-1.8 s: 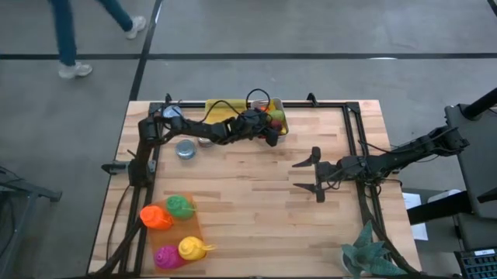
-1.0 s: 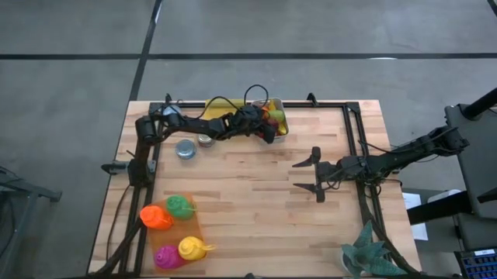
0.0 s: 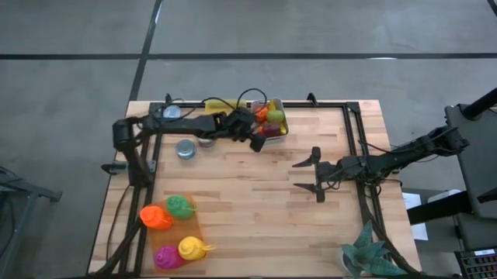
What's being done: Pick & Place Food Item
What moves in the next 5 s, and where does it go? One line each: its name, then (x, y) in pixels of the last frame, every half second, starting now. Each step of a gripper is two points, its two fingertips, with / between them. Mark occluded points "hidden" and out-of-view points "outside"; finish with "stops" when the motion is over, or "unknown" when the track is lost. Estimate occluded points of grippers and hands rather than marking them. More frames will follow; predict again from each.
silver-topped tin can: (206, 139) hidden hidden hidden hidden hidden hidden hidden hidden (234, 168) (234, 168)
robot's left gripper: (255, 131)/(266, 139) (230, 139)/(243, 147) (212, 144)/(225, 150) (200, 135)/(214, 140) (204, 136)/(218, 140) (208, 137)/(222, 141) (212, 137)/(226, 141) (225, 152)/(237, 157) (238, 167)/(244, 178) (233, 157)/(241, 168) (233, 157)/(242, 168)

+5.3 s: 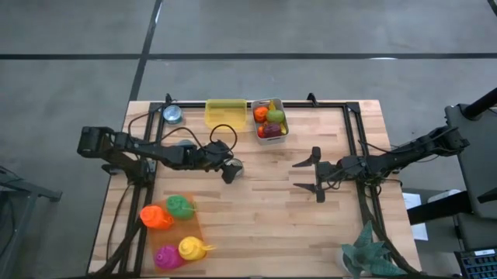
robot's right gripper: (293, 184)/(292, 167) (293, 184)/(292, 167) (293, 184)/(292, 167) (293, 183)/(292, 168) (284, 182)/(286, 166) (262, 177)/(265, 163) (255, 178)/(259, 163) (252, 175)/(255, 161) (244, 181)/(246, 167) (242, 178)/(245, 164) (243, 176)/(246, 162)

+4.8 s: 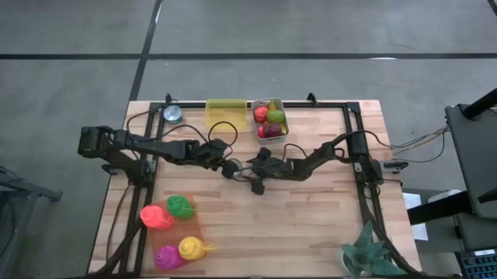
robot's left gripper: (227, 162)/(238, 169) (226, 162)/(237, 169) (225, 162)/(236, 169) (224, 160)/(235, 167) (224, 160)/(235, 167) (225, 160)/(236, 167) (224, 160)/(236, 167) (224, 160)/(236, 167) (228, 158)/(238, 166) (224, 157)/(235, 165) (218, 156)/(230, 163)

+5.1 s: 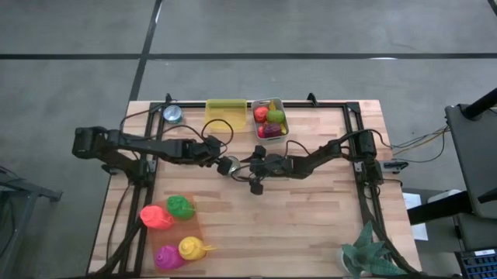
silver-topped tin can: (231, 167) (231, 167) (230, 167) (229, 167) (229, 169) (227, 171) (225, 173) stops
robot's left gripper: (219, 156)/(231, 163) (222, 157)/(234, 164) (221, 158)/(233, 165) (221, 160)/(234, 166) (225, 160)/(237, 166) (226, 160)/(237, 166) (226, 160)/(237, 166) (226, 161)/(237, 167) (226, 161)/(238, 168) (218, 159)/(229, 166) (211, 172)/(222, 180)
robot's right gripper: (238, 177)/(240, 162) (239, 177)/(241, 162) (238, 179)/(240, 165) (237, 176)/(240, 163) (235, 177)/(238, 163) (233, 176)/(236, 163) (231, 175)/(234, 161) (228, 176)/(230, 161) (226, 167)/(230, 153) (233, 171)/(236, 157) (235, 183)/(237, 169)

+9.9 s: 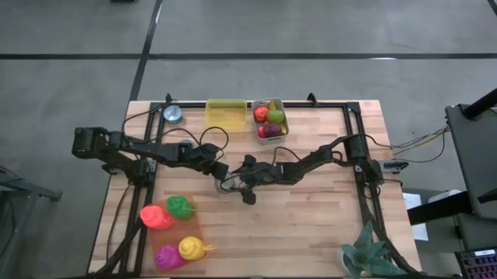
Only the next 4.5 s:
robot's left gripper: (223, 173)/(224, 174) (222, 172)/(223, 172) (222, 170)/(224, 171) (222, 170)/(224, 171) (222, 170)/(224, 171) (225, 163)/(227, 163) (224, 152)/(225, 154) (224, 151)/(225, 152) (223, 158)/(224, 159) (223, 159)/(224, 159)
robot's right gripper: (230, 185)/(232, 170) (226, 183)/(227, 168) (223, 174)/(226, 159) (226, 164)/(230, 150) (227, 162)/(232, 148) (230, 162)/(235, 148) (251, 164)/(254, 148) (279, 162)/(282, 148) (289, 159)/(293, 144) (290, 158)/(294, 143)

